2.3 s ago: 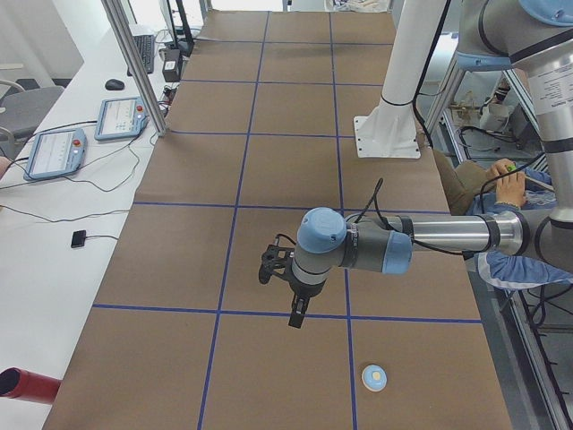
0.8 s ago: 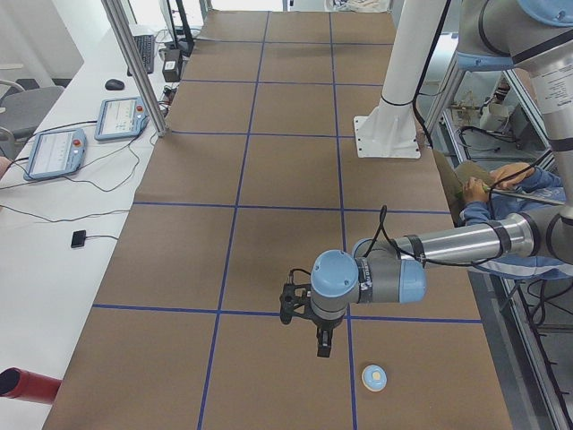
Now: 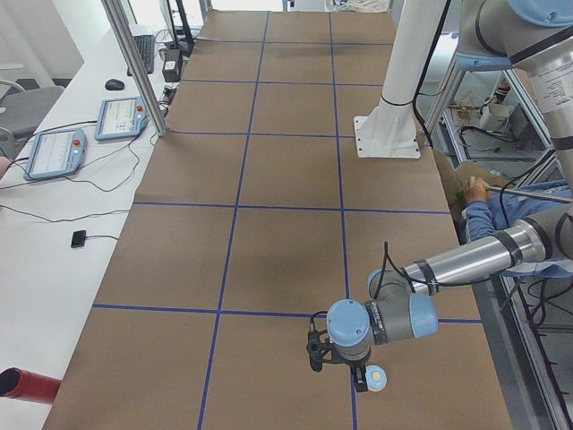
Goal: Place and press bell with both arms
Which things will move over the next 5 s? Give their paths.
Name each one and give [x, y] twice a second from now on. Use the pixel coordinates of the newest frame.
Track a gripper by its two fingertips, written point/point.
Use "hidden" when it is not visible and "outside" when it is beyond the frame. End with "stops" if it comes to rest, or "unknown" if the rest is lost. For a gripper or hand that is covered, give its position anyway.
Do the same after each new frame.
small blue bell with cream button: [374, 378] [374, 378] [374, 378] [374, 378] [374, 378] [374, 378] [375, 379] [375, 380] [376, 381] [376, 380] [352, 349]
robot's left gripper: [363, 383]/[357, 347] [381, 396]/[374, 361] [377, 396]/[374, 361] [373, 390]/[371, 356] [376, 393]/[374, 359] [379, 396]/[375, 361] [373, 394]/[370, 360] [375, 396]/[373, 363] [376, 393]/[374, 367] [372, 388]/[370, 364] [344, 354]/[344, 331]

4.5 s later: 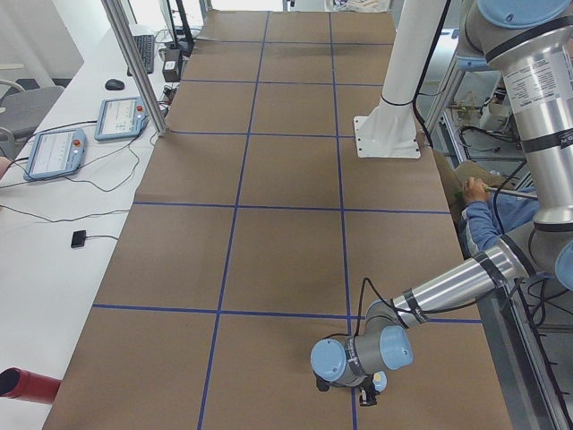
small blue bell with cream button: [376, 381] [352, 349] [314, 295] [269, 220] [271, 188] [273, 156] [274, 133] [276, 132] stops
robot's left gripper: [372, 389]/[370, 364] [345, 355]/[345, 332] [296, 295]/[298, 275] [264, 225]/[268, 209] [269, 167]/[272, 154] [271, 142]/[273, 131] [275, 137]/[276, 127] [278, 135]/[279, 125] [278, 136]/[279, 123] [272, 131]/[273, 116] [279, 164]/[281, 145]
robot's right gripper: [292, 6]/[289, 1] [293, 6]/[289, 1] [293, 6]/[289, 1] [293, 6]/[289, 1] [294, 7]/[290, 1] [298, 8]/[294, 3] [298, 8]/[295, 3] [298, 8]/[295, 3] [298, 8]/[295, 3] [291, 12]/[289, 7] [279, 36]/[279, 31]

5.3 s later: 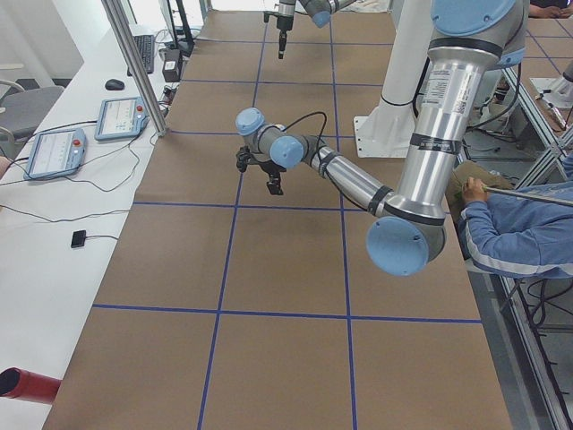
robot's left gripper: [281, 192]/[284, 172] [280, 220]/[286, 197] [281, 227]/[287, 204] [282, 229]/[288, 206] [282, 229]/[288, 206] [283, 228]/[288, 205] [284, 229]/[289, 205] [284, 228]/[289, 205] [284, 227]/[289, 204] [281, 227]/[287, 204] [275, 240]/[282, 214]
robot's right gripper: [280, 56]/[280, 52] [286, 91]/[286, 91] [283, 107]/[283, 107] [281, 115]/[281, 115] [281, 119]/[281, 119] [281, 122]/[281, 122] [279, 127]/[279, 127] [278, 125]/[278, 125] [279, 115]/[279, 115] [278, 82]/[278, 82] [280, 45]/[279, 42]

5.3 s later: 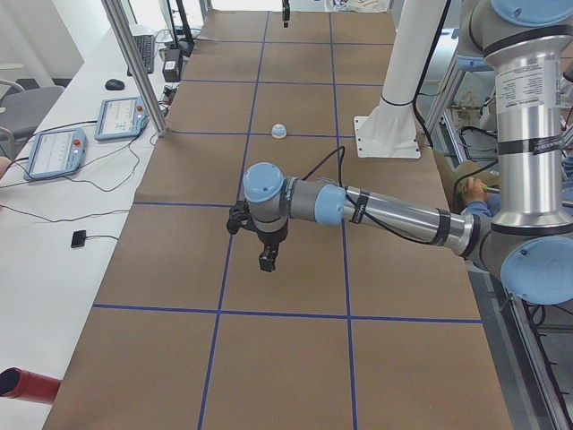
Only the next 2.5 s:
robot's left gripper: [272, 267]/[281, 240] [275, 307]/[287, 276] [279, 316]/[290, 283] stops
robot's right gripper: [286, 27]/[285, 22] [295, 6]/outside stops

